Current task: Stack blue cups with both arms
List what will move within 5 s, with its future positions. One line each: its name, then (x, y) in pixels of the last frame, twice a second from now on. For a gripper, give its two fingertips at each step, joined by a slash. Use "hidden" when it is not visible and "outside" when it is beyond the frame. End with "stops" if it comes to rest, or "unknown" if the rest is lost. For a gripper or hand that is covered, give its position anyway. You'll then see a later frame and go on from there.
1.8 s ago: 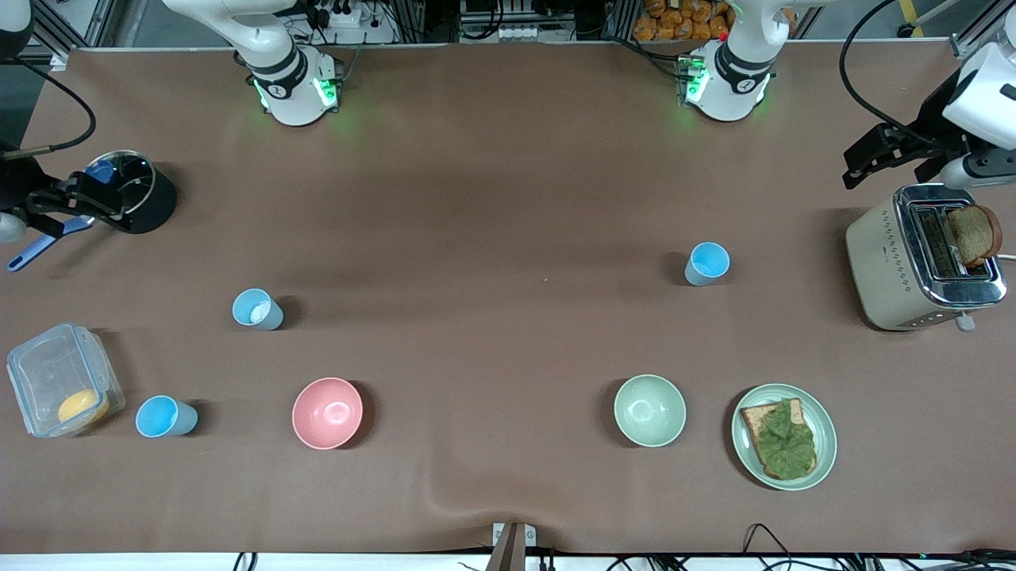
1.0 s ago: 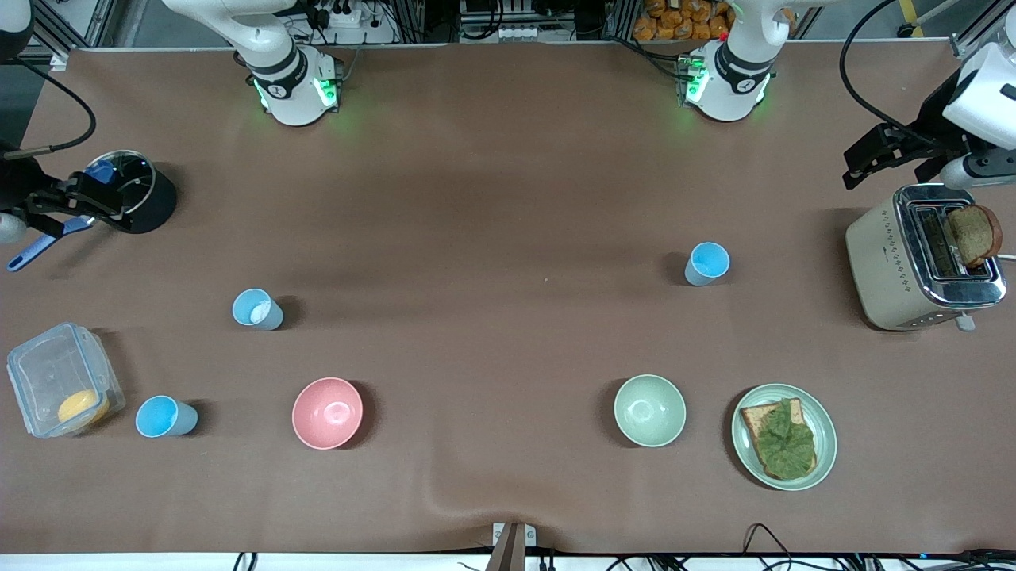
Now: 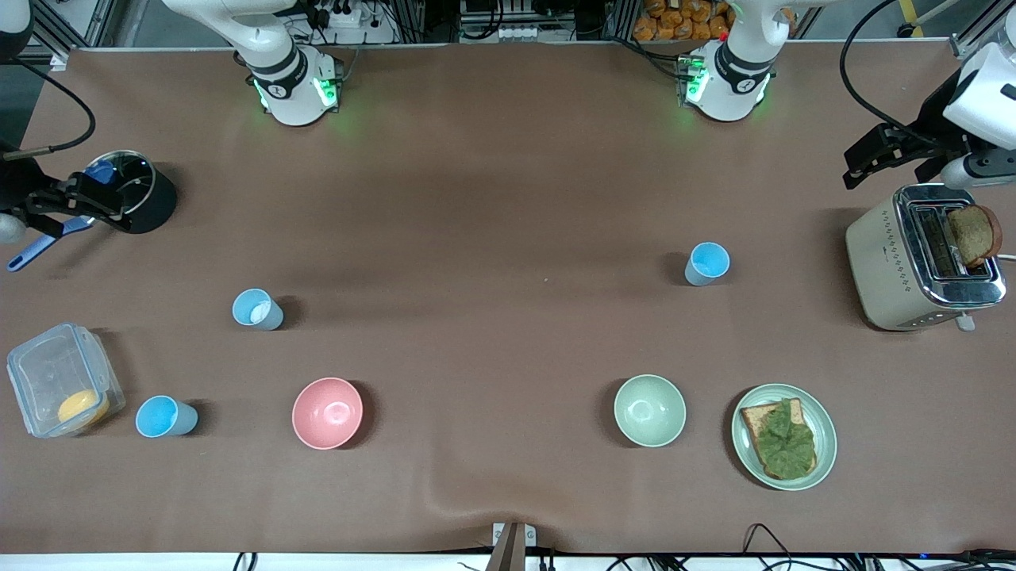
robot's right gripper: (64, 232)/(127, 225) (64, 232)/(127, 225) (64, 231)/(127, 225) (64, 231)/(127, 225) (64, 231)/(127, 225) (64, 231)/(127, 225) (65, 231)/(128, 225) (130, 265)/(183, 260) (174, 298)/(221, 295) (200, 309)/(242, 307) (225, 312)/(247, 311)

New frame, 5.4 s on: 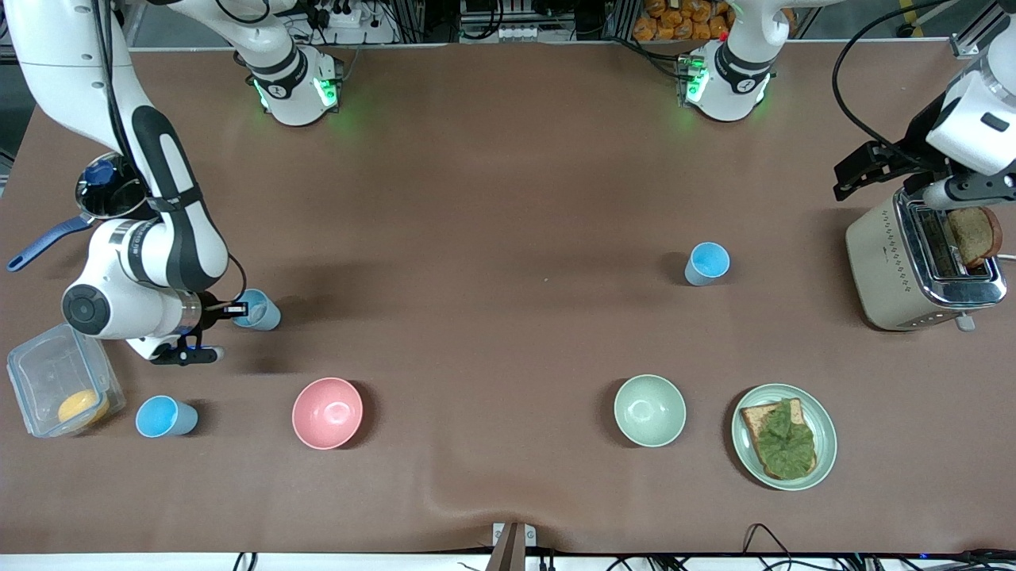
pale blue cup: (257, 309) (297, 295) (374, 274) (439, 259) (481, 258) (516, 263) stops
robot's left gripper: (839, 195)/(904, 189) (837, 205)/(899, 199) (819, 231)/(877, 225) (796, 247)/(850, 242) (772, 262)/(824, 258) (740, 274)/(789, 272) (692, 280)/(737, 280) (677, 279)/(721, 277) (662, 274)/(705, 272) (651, 260)/(692, 259) (660, 262)/(698, 261)
robot's right gripper: (238, 310)/(240, 310) (279, 295)/(281, 295) (362, 270)/(363, 270) (426, 257)/(427, 257) (470, 255)/(471, 255) (501, 262)/(502, 262) (502, 261)/(506, 262) (475, 255)/(509, 260) (382, 253)/(432, 265) (269, 258)/(324, 267) (176, 257)/(233, 262)

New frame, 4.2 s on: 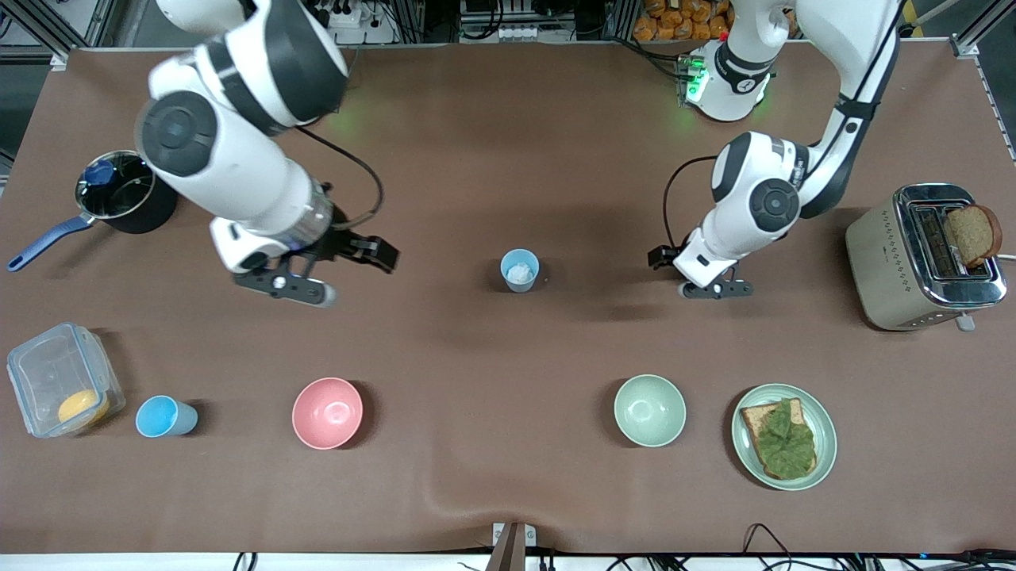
blue cup: hidden hidden hidden hidden (691, 266) (625, 254) (558, 243) (525, 249) (521, 254) stops
robot's left gripper: (656, 266)/(697, 265) (654, 260)/(695, 260) (665, 260)/(693, 260) (695, 261)/(698, 261) (684, 263)/(686, 263) (620, 255)/(622, 256) (543, 234)/(546, 234) (504, 237)/(506, 237) (505, 242)/(507, 242) (507, 248)/(517, 248) (502, 256)/(530, 254)
robot's right gripper: (336, 255)/(388, 267) (215, 257)/(271, 263) (156, 262)/(214, 264) (96, 258)/(156, 259) (106, 233)/(167, 232) stops

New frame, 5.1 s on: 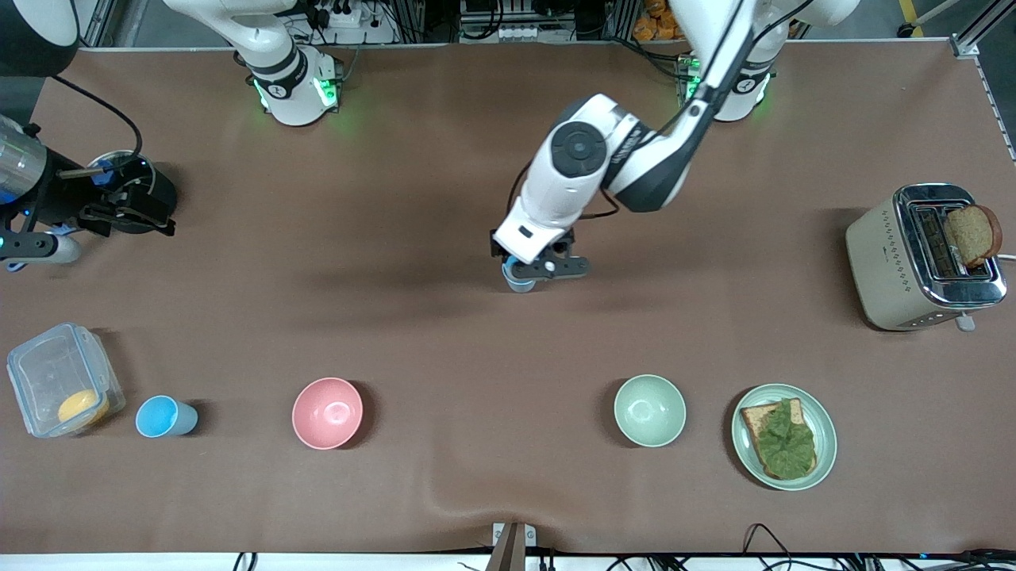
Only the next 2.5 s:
robot's left gripper: (504, 258)/(536, 256) (579, 258)/(630, 254) (724, 230)/(783, 232) (811, 193)/(876, 194) (827, 184)/(893, 186) (832, 184)/(897, 184)

